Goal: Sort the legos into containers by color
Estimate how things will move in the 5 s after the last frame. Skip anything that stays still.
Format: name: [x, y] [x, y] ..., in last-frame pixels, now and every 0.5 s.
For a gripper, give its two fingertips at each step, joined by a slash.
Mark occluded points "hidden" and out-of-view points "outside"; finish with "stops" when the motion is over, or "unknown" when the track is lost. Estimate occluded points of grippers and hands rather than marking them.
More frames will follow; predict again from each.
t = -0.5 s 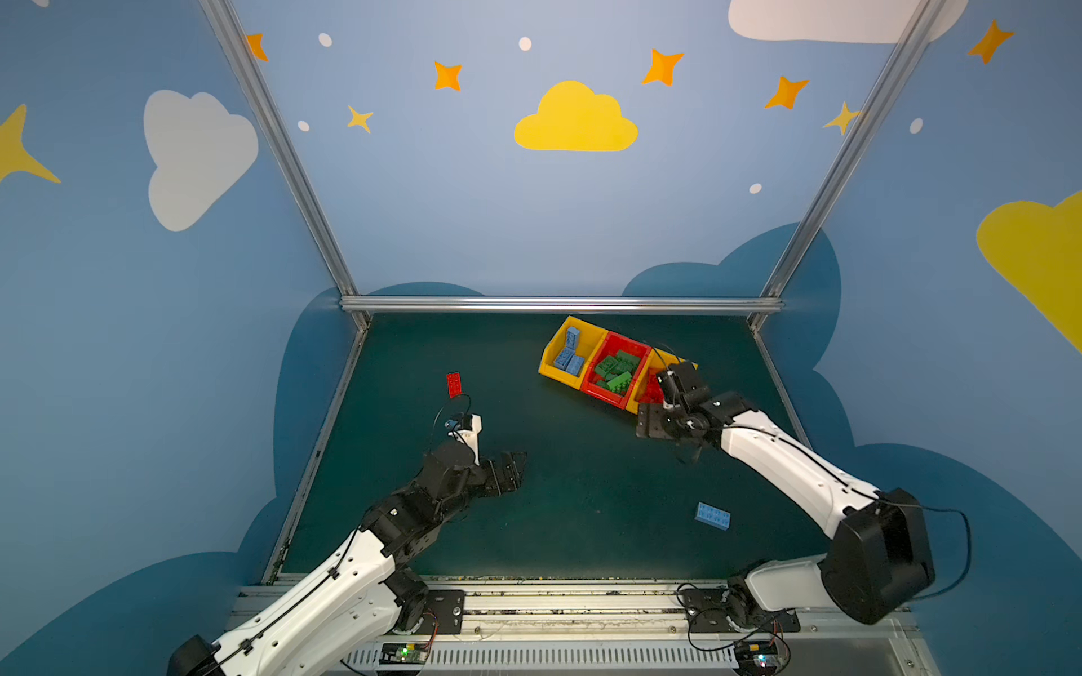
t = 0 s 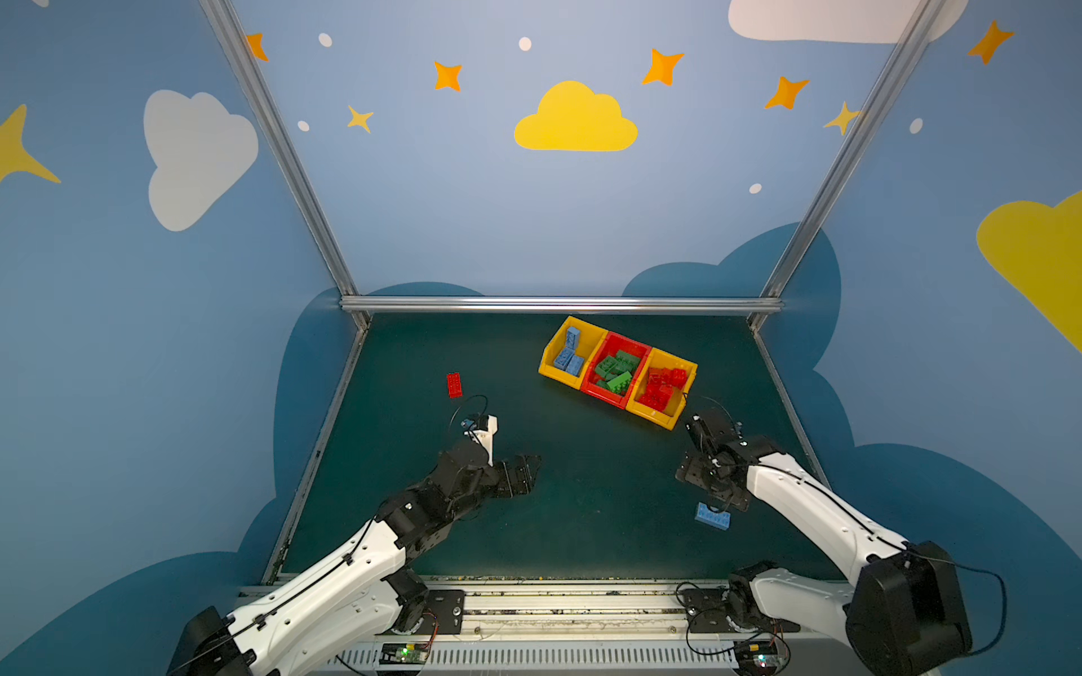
blue lego brick: [712, 515] [702, 514] [691, 512] [678, 510] [672, 509] [652, 467] [606, 369] [579, 332] [580, 345] stops
robot's left gripper: [503, 458]/[541, 460] [498, 463]/[535, 466] [492, 463]/[530, 465] [481, 466]/[520, 466] [473, 472]/[513, 470] [472, 471]/[513, 470] [468, 465]/[511, 462] [456, 457]/[498, 449] [450, 455]/[492, 445] [441, 444]/[482, 430] [432, 394]/[470, 378]
robot's right gripper: [691, 474]/[732, 493] [705, 486]/[737, 517] [688, 481]/[719, 510] [656, 496]/[692, 515] [658, 498]/[684, 508] [647, 471]/[672, 480] [591, 360]/[611, 366] [572, 318]/[587, 324] [565, 315]/[586, 324] [572, 329]/[598, 338] [601, 405]/[630, 409]

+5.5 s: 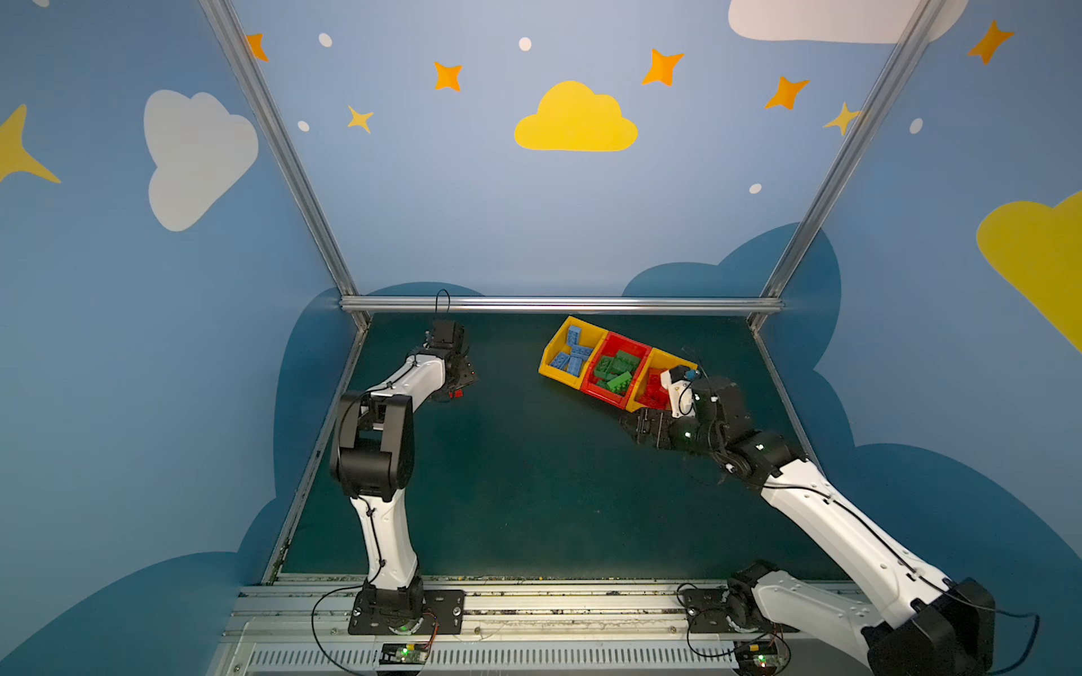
red lego brick: [455, 385] [455, 385] [455, 389] [504, 387] hidden hidden hidden hidden [666, 384] stops
robot's left gripper: [435, 386]/[465, 376] [442, 390]/[465, 383] [447, 389]/[456, 386] [472, 392]/[481, 391] [591, 367]/[601, 370] [645, 377]/[654, 380] [655, 368]/[667, 372] [647, 369]/[673, 376] [564, 370]/[605, 384] [408, 415]/[454, 411] [384, 430]/[426, 418]
robot's right gripper: [622, 421]/[654, 424] [623, 426]/[655, 429] [624, 426]/[656, 430] [635, 435]/[668, 438] [677, 468]/[711, 476] [688, 480]/[724, 489] [694, 476]/[731, 487] [691, 474]/[728, 485] [675, 461]/[717, 468] [690, 427]/[736, 429] [699, 428]/[742, 430]

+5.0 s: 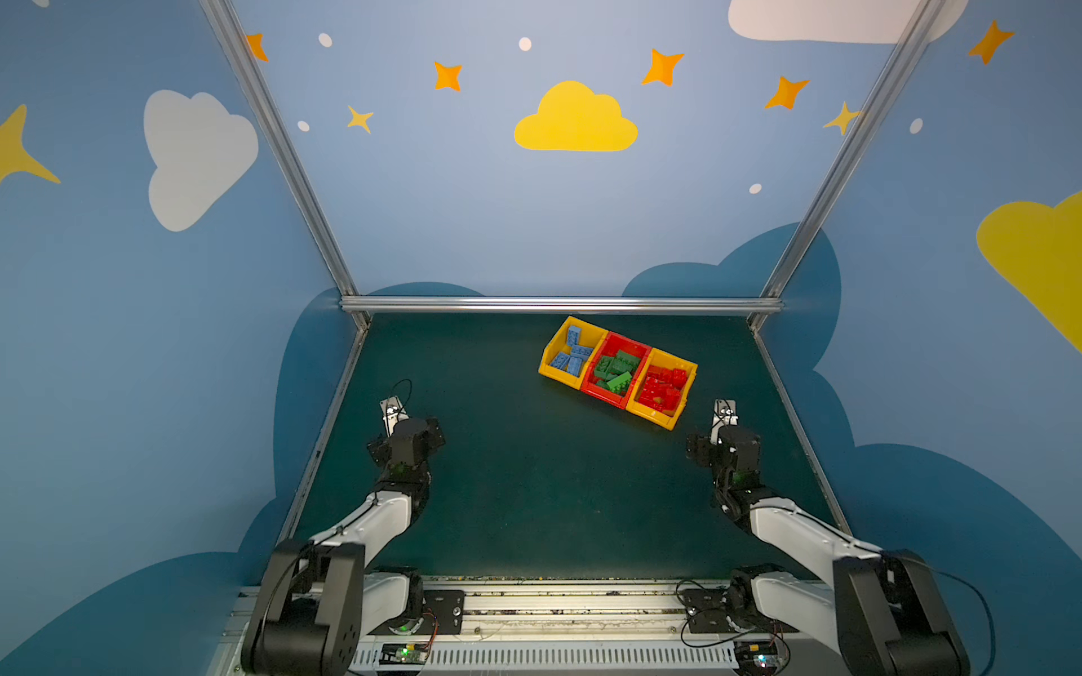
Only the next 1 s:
robot's right gripper: [699, 428]/[742, 430] [688, 412]/[726, 413] [684, 411]/[721, 411]

